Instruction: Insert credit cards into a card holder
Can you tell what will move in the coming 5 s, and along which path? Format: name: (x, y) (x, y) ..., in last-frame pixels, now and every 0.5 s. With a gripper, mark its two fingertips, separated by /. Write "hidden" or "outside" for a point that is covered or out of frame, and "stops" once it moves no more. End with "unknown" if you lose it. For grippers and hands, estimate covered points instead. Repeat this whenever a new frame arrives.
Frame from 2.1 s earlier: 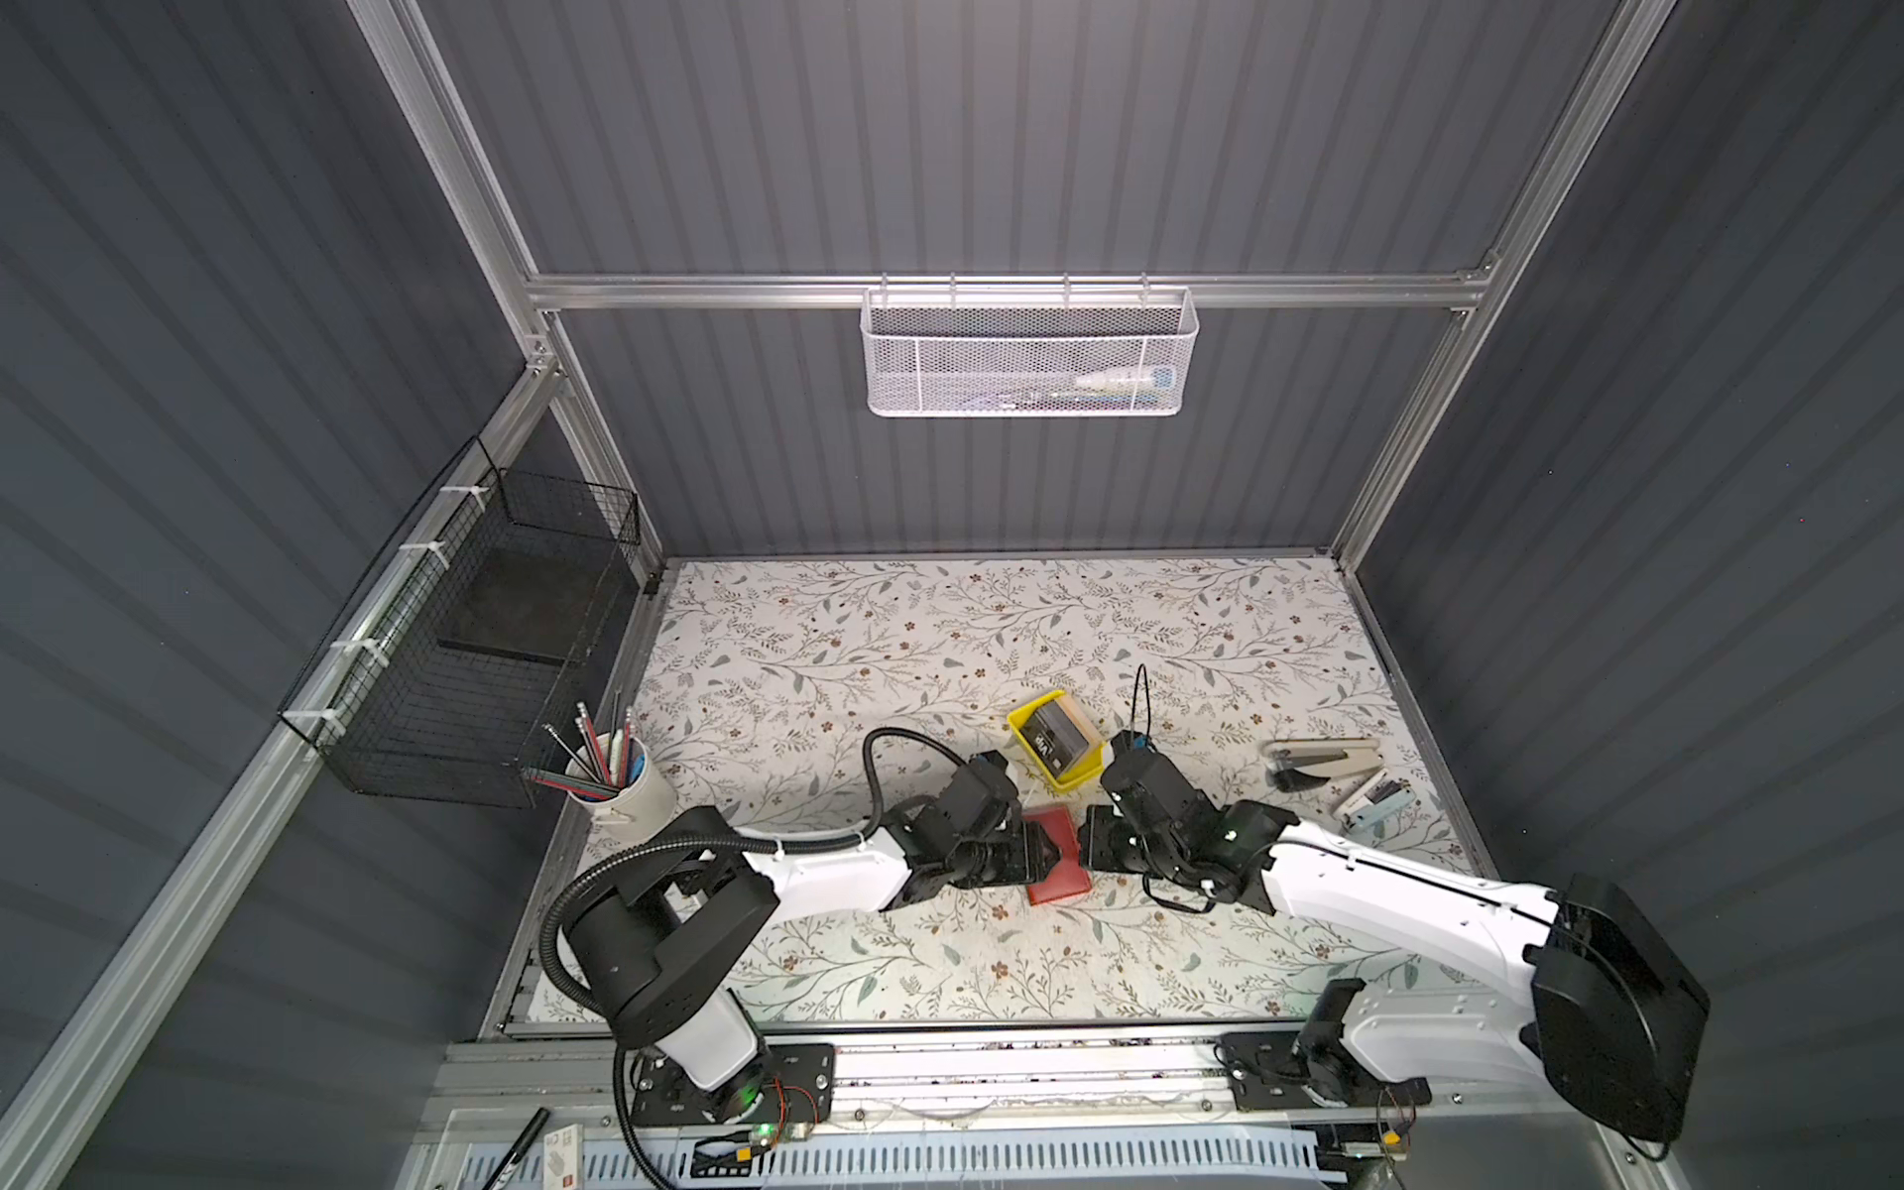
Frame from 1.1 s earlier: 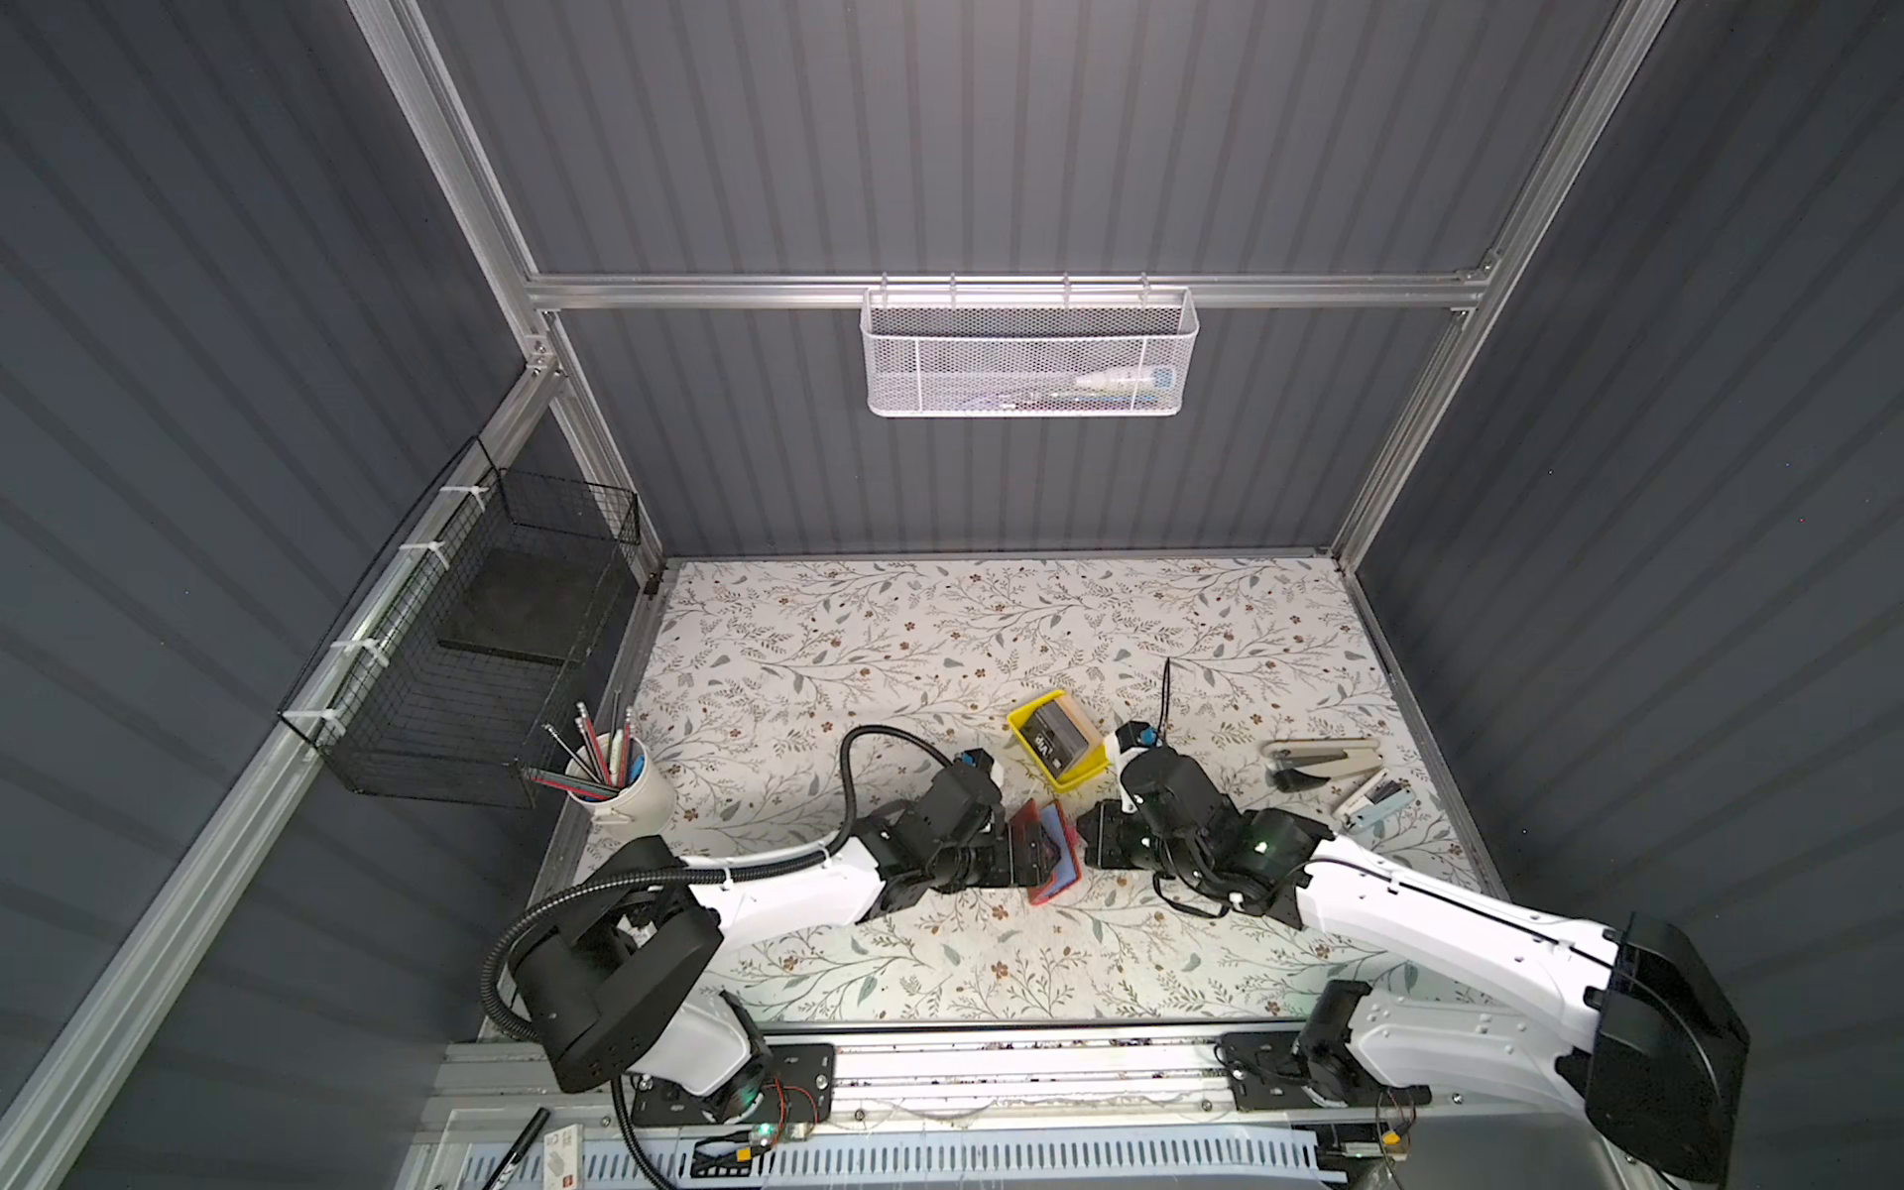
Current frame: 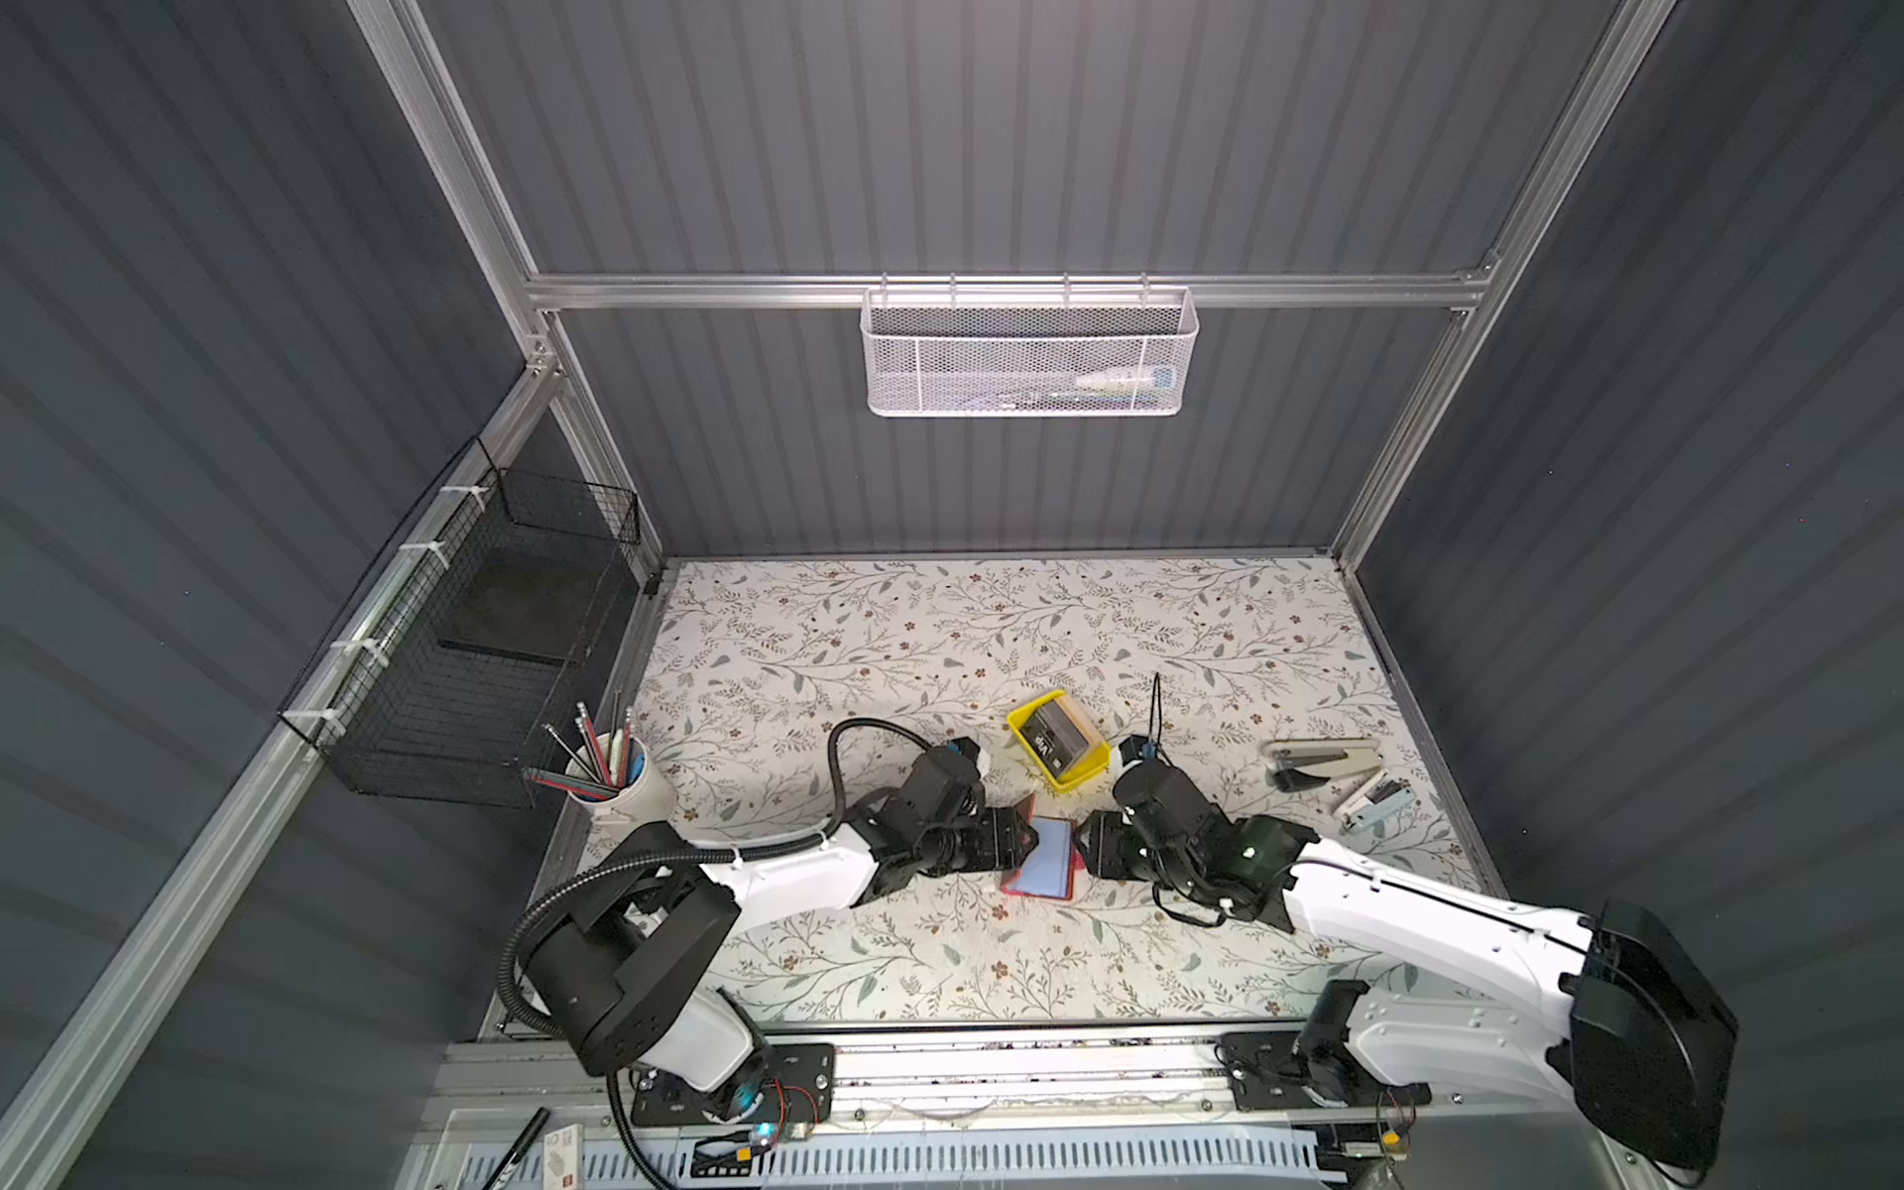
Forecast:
left gripper: (1035, 833)/(1035, 848) (1025, 826)/(1025, 841) (1011, 821)/(1011, 835) (1000, 826)/(1000, 838) (989, 818)/(989, 830) (978, 803)/(978, 815) (977, 803)/(977, 815) (980, 804)/(980, 816) (984, 811)/(984, 823) (982, 833)/(982, 845) (998, 845)/(998, 857)
right gripper: (1074, 836)/(1077, 854) (1044, 833)/(1047, 851) (1021, 837)/(1024, 855) (1013, 838)/(1016, 855) (1005, 830)/(1008, 845) (989, 821)/(992, 839) (976, 834)/(979, 852) (971, 840)/(974, 857) (976, 833)/(979, 850) (986, 842)/(989, 857) (1020, 832)/(1026, 846)

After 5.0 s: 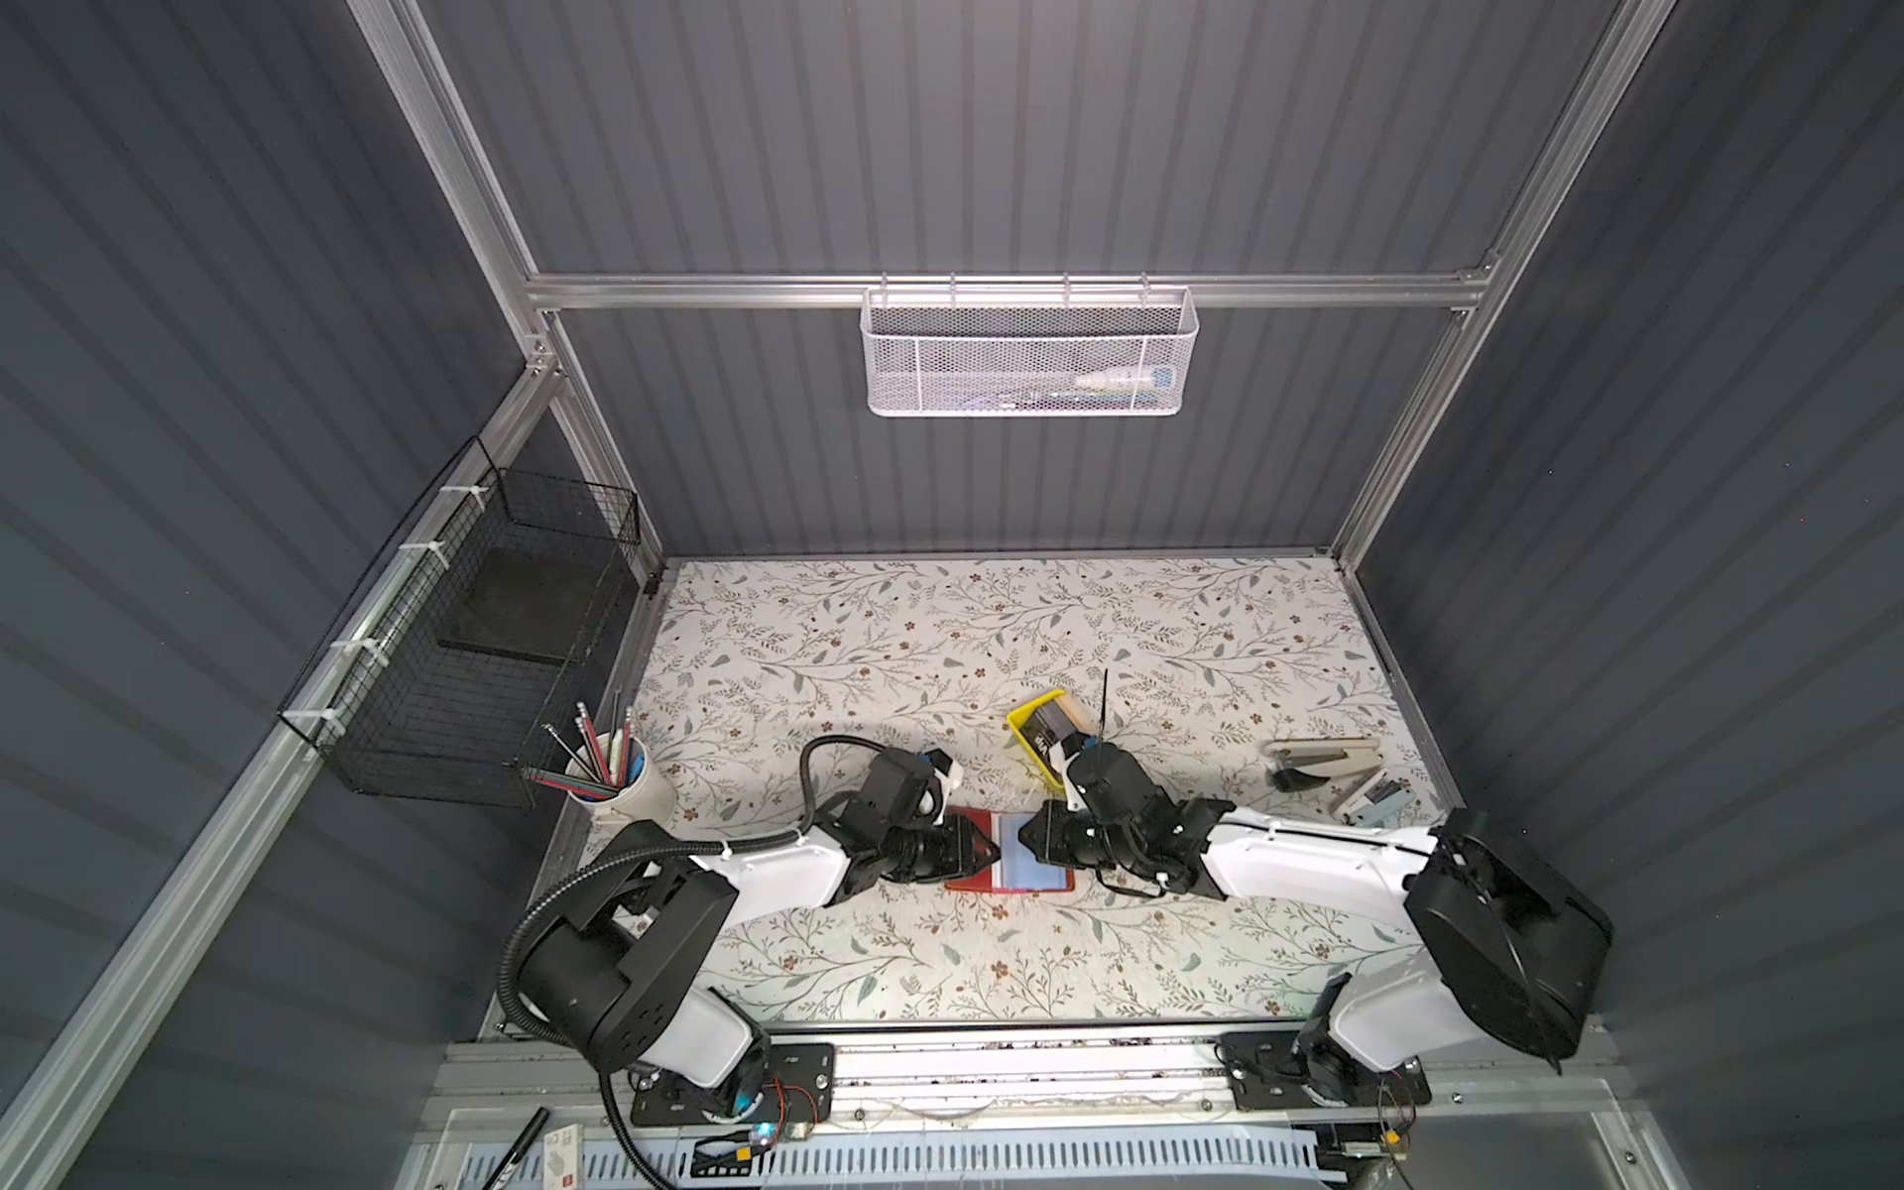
right gripper: (1017, 830)/(1023, 845) (1062, 855)/(1065, 867) (1061, 854)/(1064, 867) (1057, 851)/(1060, 865) (1053, 848)/(1056, 863) (1065, 850)/(1068, 865) (1066, 838)/(1069, 853) (1070, 835)/(1073, 850) (1076, 839)/(1079, 853) (1082, 842)/(1085, 857) (1092, 815)/(1096, 830)

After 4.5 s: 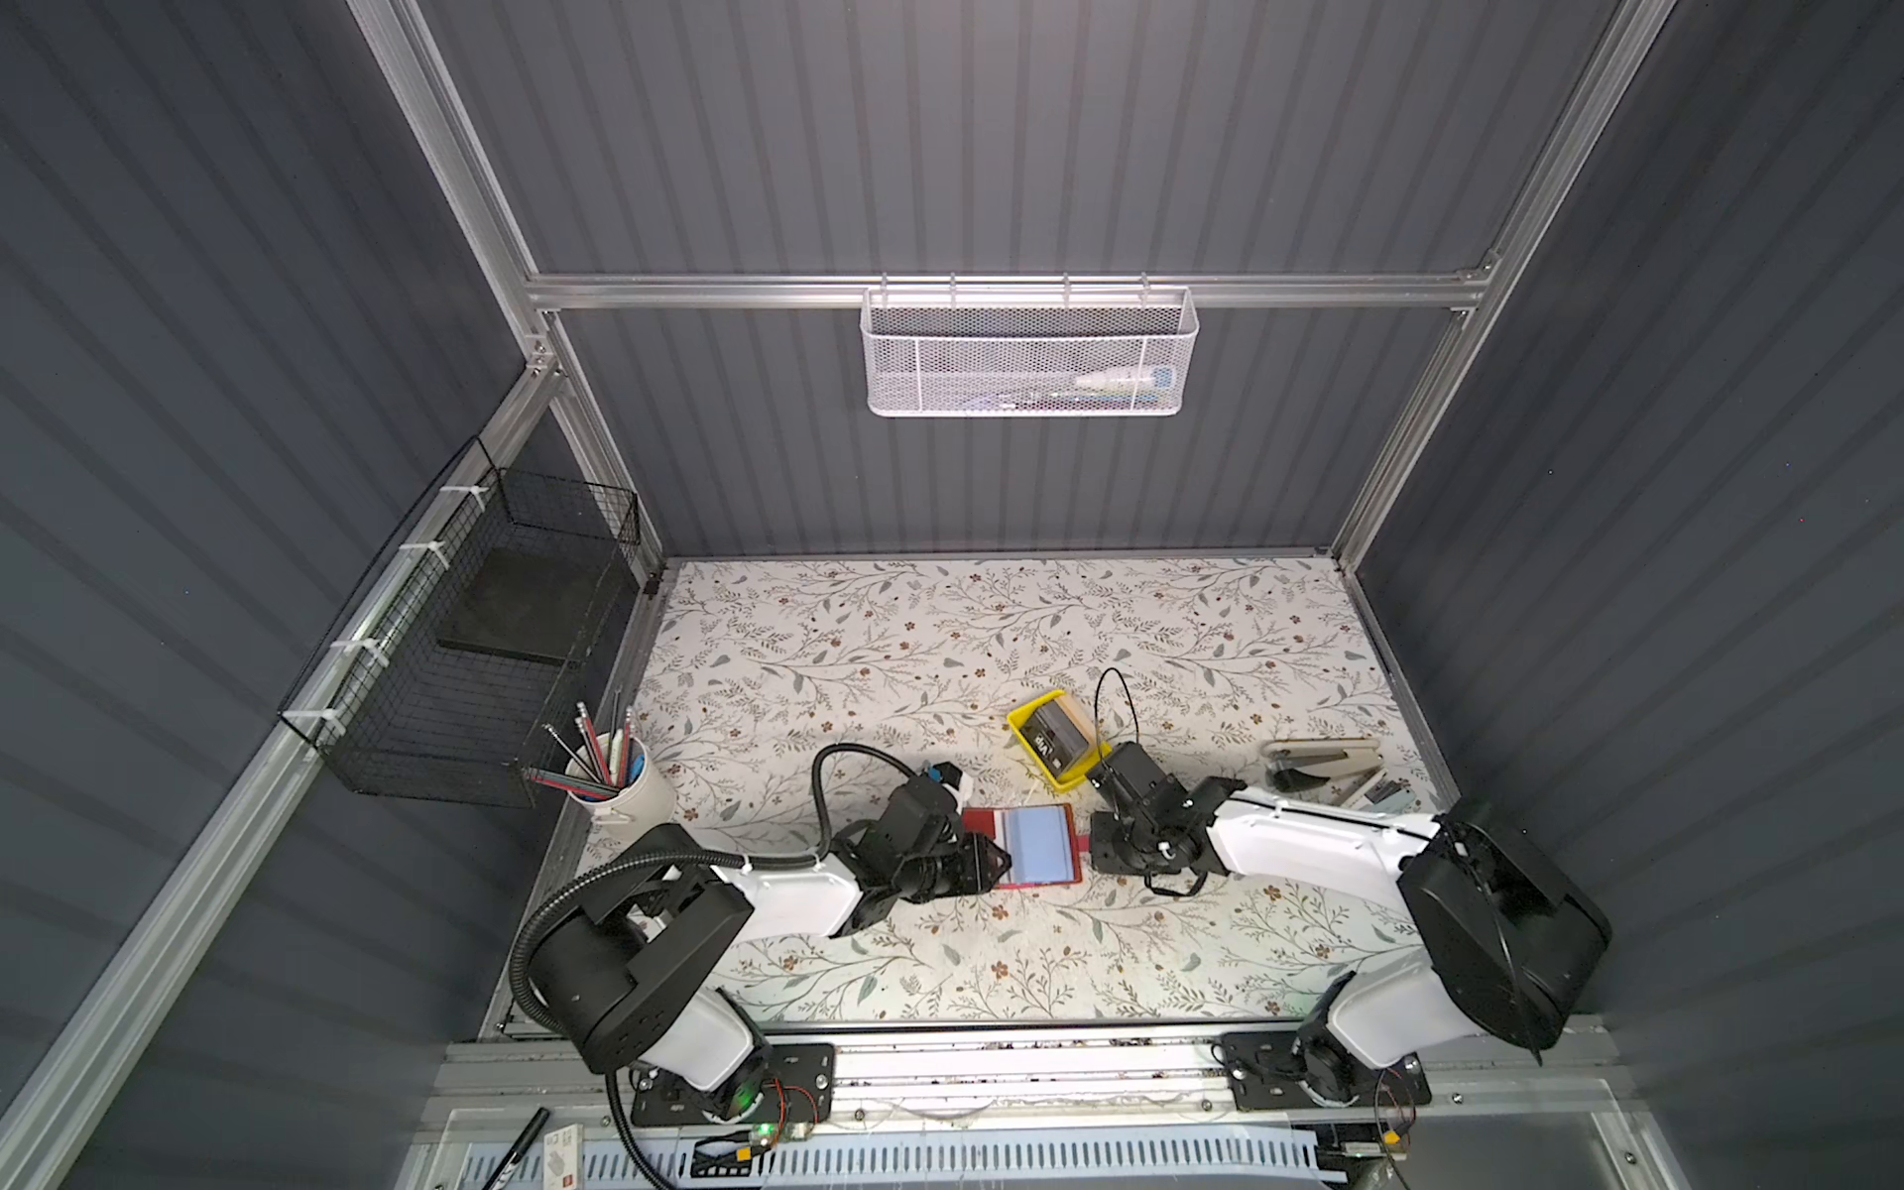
left gripper: (1011, 857)/(1011, 866) (1019, 833)/(1019, 842) (1026, 810)/(1026, 819) (1035, 790)/(1035, 800) (1044, 773)/(1044, 785) (1053, 756)/(1053, 771) (1056, 750)/(1056, 765) (1056, 750)/(1056, 765) (1043, 740)/(1043, 755) stops
right gripper: (1083, 842)/(1086, 857) (1093, 813)/(1097, 828) (1103, 785)/(1108, 800) (1104, 764)/(1110, 778) (1099, 748)/(1105, 761) (1094, 732)/(1100, 745) (1089, 728)/(1095, 740) (1084, 731)/(1090, 743) (1073, 736)/(1079, 748) (1054, 749)/(1060, 761) (1069, 734)/(1072, 746)

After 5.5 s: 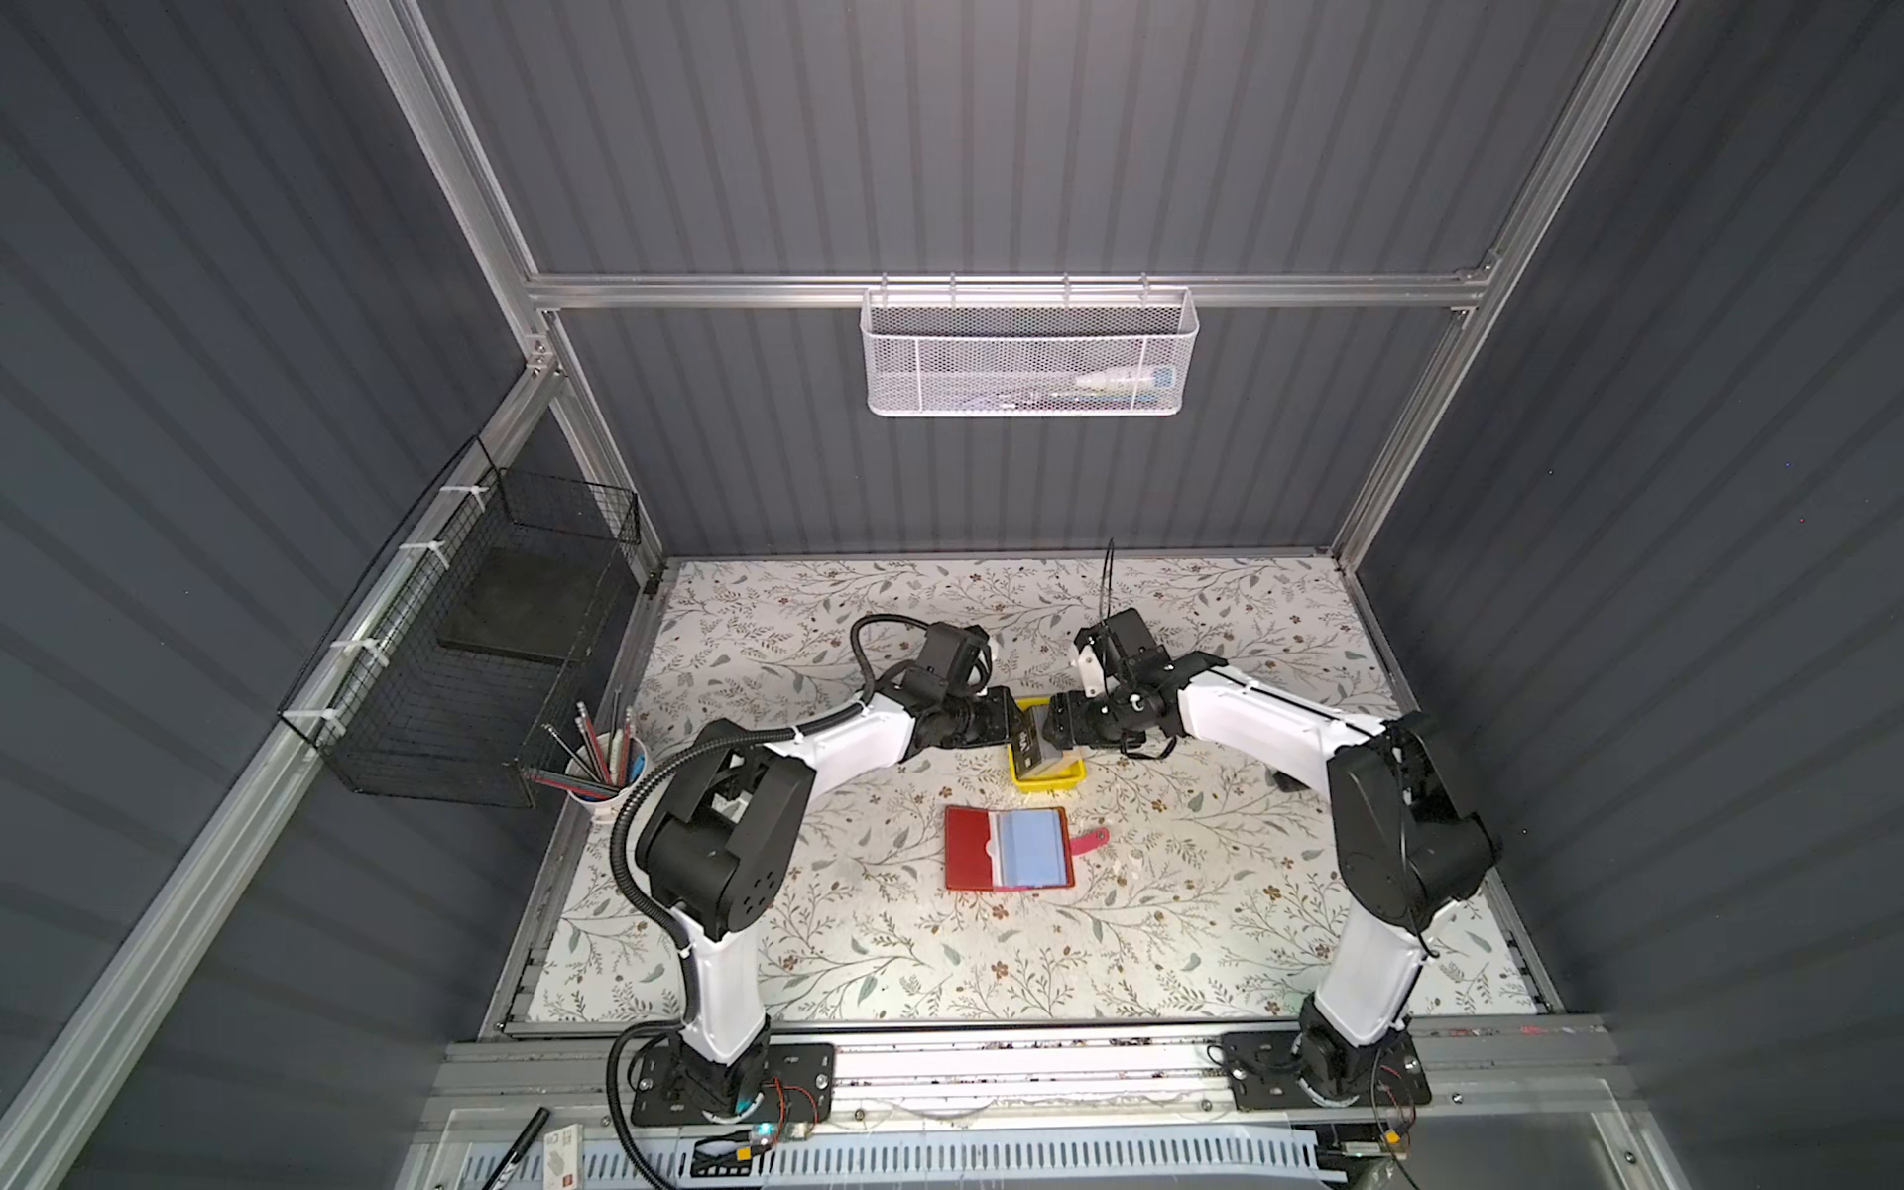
left gripper: (1026, 711)/(1026, 726) (1029, 717)/(1029, 732) (1028, 716)/(1028, 731) (1022, 717)/(1022, 732) (1016, 730)/(1016, 745) stops

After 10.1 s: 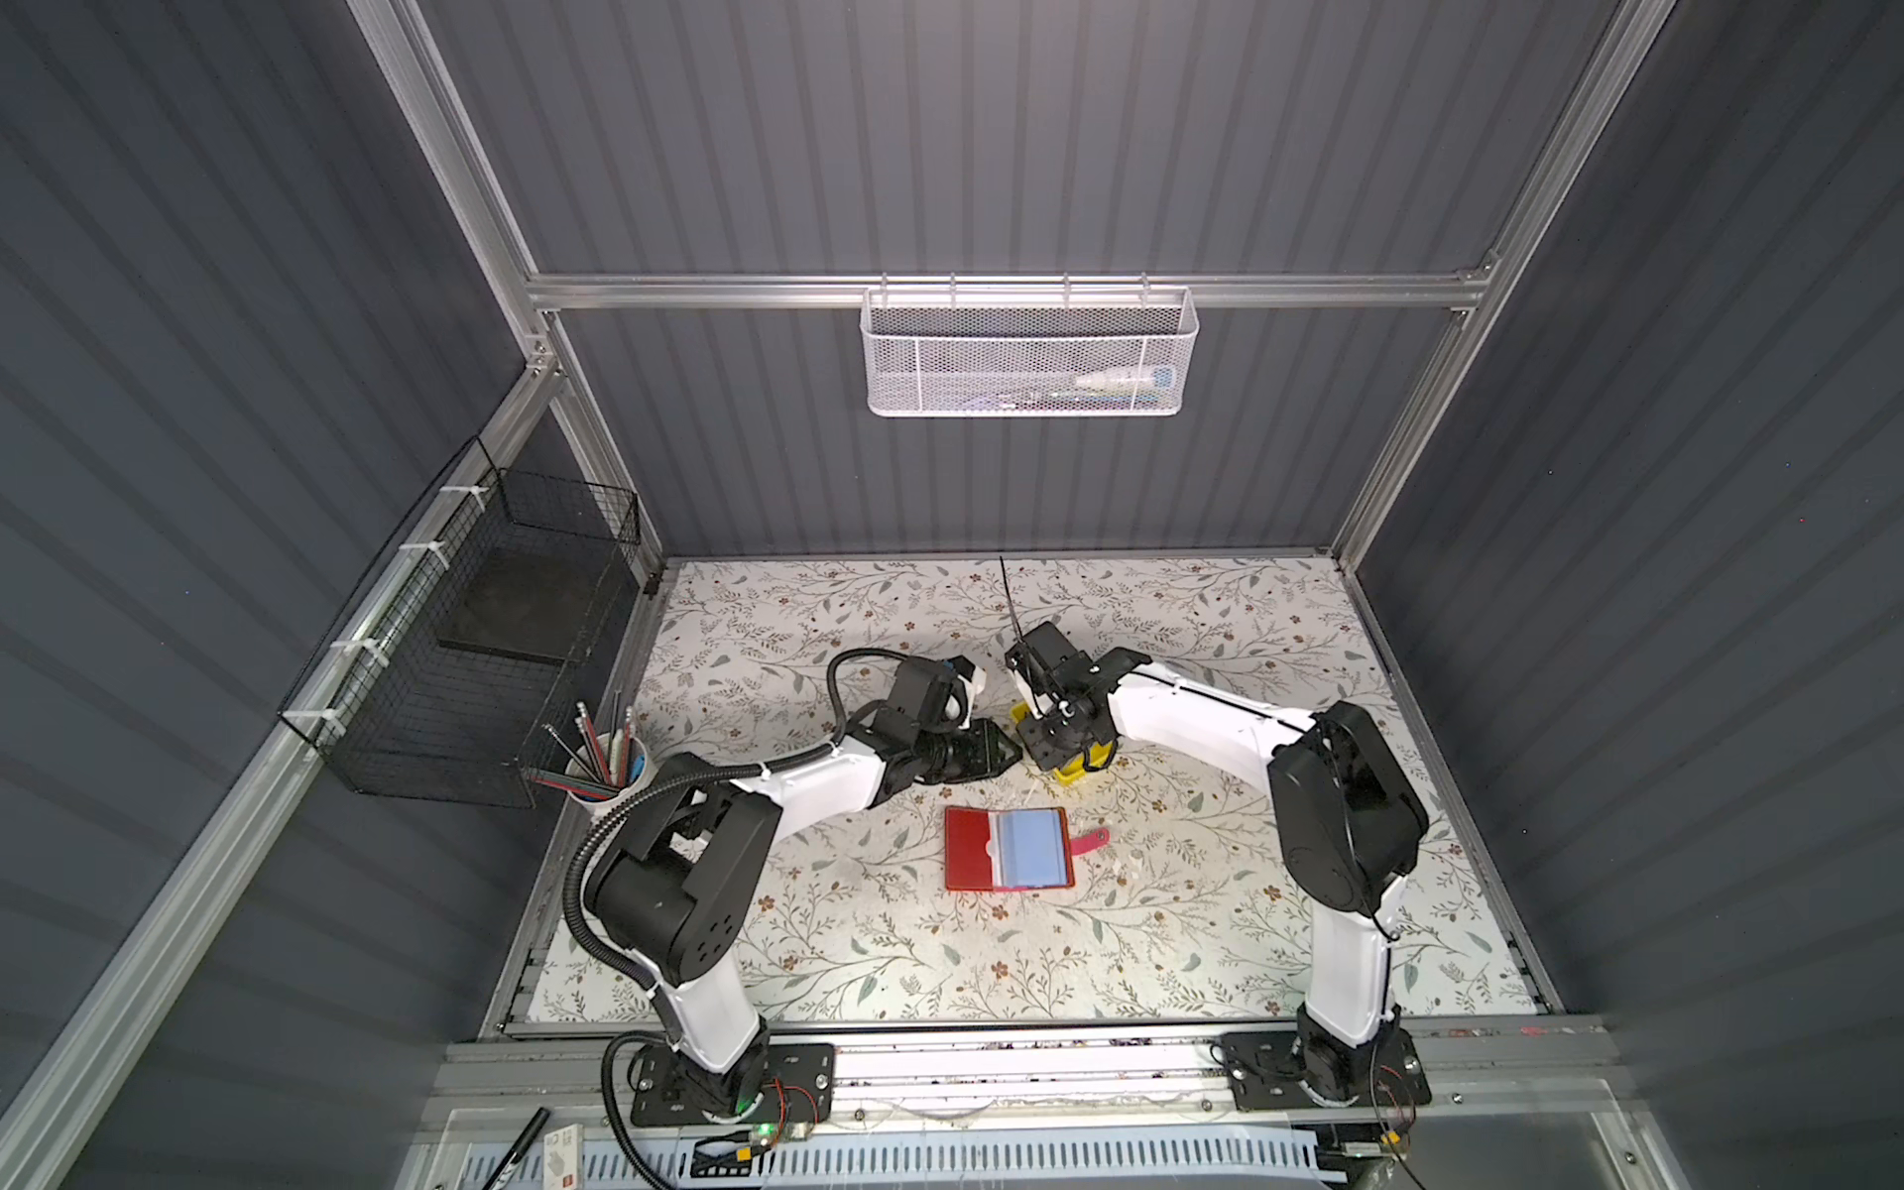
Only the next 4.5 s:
dark credit card: (1044, 738) (1041, 741) (1044, 739) (1050, 735) (1056, 735) (1074, 759) (1070, 777) stops
right gripper: (1038, 741)/(1044, 750) (1035, 744)/(1041, 753) (1038, 742)/(1044, 751) (1044, 738)/(1050, 747) (1056, 744)/(1059, 753) (1083, 771)/(1086, 779) (1081, 782)/(1084, 791) (1080, 793)/(1083, 802) (1081, 785)/(1084, 794) (1086, 774)/(1089, 783)

